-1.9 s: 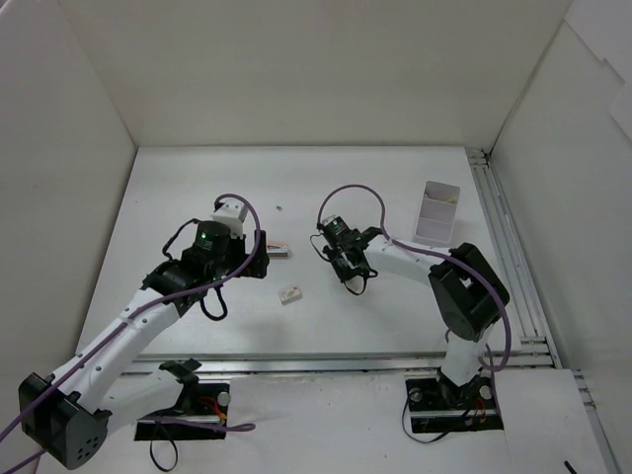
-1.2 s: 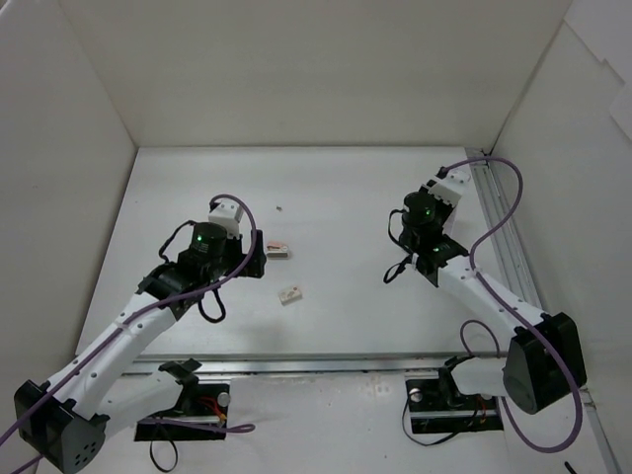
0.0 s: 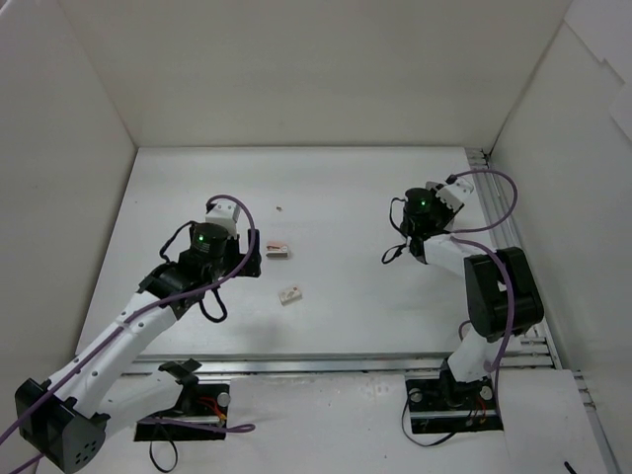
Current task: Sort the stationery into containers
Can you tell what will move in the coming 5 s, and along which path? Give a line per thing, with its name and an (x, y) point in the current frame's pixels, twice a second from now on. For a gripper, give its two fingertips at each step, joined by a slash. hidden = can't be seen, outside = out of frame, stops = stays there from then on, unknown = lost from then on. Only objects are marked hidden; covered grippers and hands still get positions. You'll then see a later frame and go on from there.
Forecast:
robot's left gripper: (224, 254)/(260, 257) (226, 255)/(261, 258) (208, 266)/(243, 263) (207, 273)/(242, 270) (207, 273)/(242, 270) (207, 273)/(242, 270) (207, 274)/(242, 270) (211, 274)/(245, 272) (214, 268)/(248, 266) stops
robot's right gripper: (446, 203)/(451, 208) (424, 188)/(453, 206) (306, 257)/(329, 237) (298, 307)/(307, 278) (290, 306)/(296, 276) (289, 300)/(292, 286) (299, 291)/(302, 285) (388, 237)/(396, 234) (443, 225)/(451, 228) (438, 227)/(444, 232) (435, 230)/(440, 236)

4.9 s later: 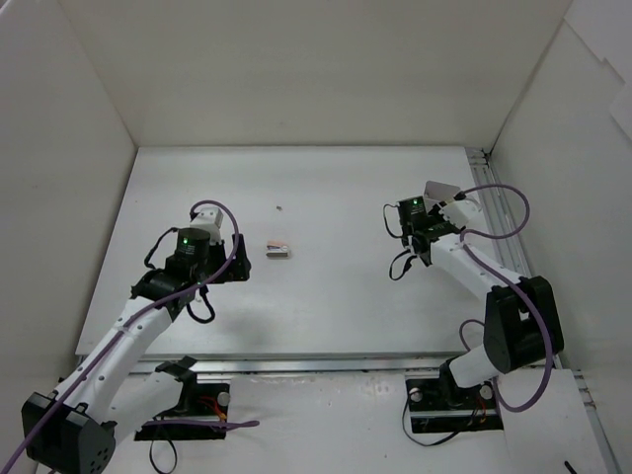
robot's left gripper: (216, 266)/(249, 265) (215, 267)/(249, 265) (214, 268)/(248, 266) (214, 268)/(248, 266) (218, 262)/(252, 261) (238, 242)/(270, 241) (232, 247)/(263, 242) (215, 255)/(248, 248) (213, 259)/(246, 252) (213, 256)/(246, 250) (219, 247)/(251, 243)
robot's right gripper: (436, 229)/(441, 235) (433, 232)/(438, 238) (432, 229)/(436, 236) (432, 226)/(437, 238) (427, 206)/(446, 235) (376, 212)/(410, 216) (293, 256)/(310, 234) (269, 264)/(285, 242) (274, 251)/(279, 245) (331, 224)/(338, 222) (428, 221)/(435, 227)

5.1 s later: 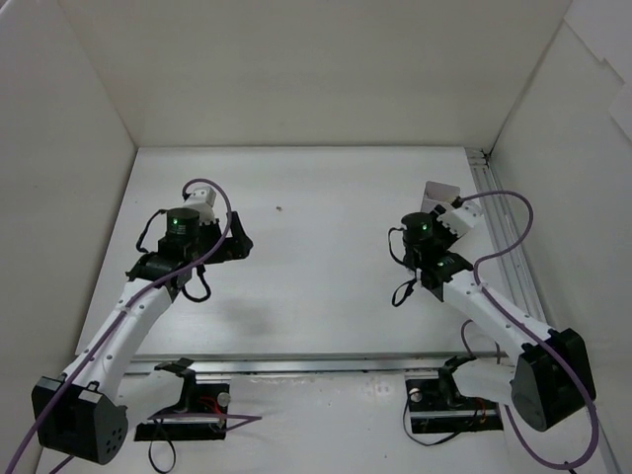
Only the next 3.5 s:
robot's left gripper: (220, 247)/(252, 243) (220, 248)/(252, 244) (218, 247)/(250, 243) (217, 247)/(249, 243) (216, 248)/(249, 244) (216, 248)/(249, 244) (216, 247)/(249, 244) (187, 249)/(223, 242)
robot's right gripper: (432, 223)/(439, 229) (437, 223)/(442, 230) (431, 225)/(435, 233) (438, 228)/(441, 236) (437, 227)/(440, 236) (434, 218)/(438, 236) (432, 201)/(445, 232) (387, 210)/(421, 222)

